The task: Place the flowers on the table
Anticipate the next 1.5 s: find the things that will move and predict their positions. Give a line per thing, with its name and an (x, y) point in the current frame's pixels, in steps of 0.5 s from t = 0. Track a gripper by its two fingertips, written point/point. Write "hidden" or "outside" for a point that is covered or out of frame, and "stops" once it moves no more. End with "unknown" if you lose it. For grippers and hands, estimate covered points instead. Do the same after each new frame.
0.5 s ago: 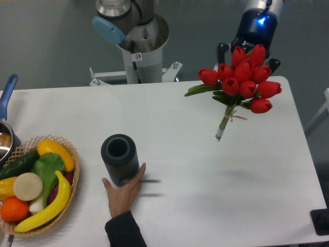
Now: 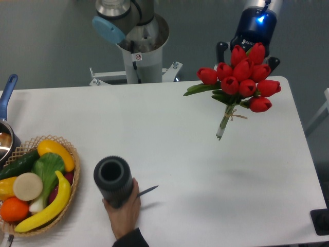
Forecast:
red tulip bouquet: (239, 84) (243, 86) (233, 98) (218, 125)
dark gray ribbed vase: (114, 182) (113, 189) stops
gripper: (242, 99)/(224, 93) (250, 96)/(233, 94) (246, 95)/(230, 95) (235, 113)/(222, 110)

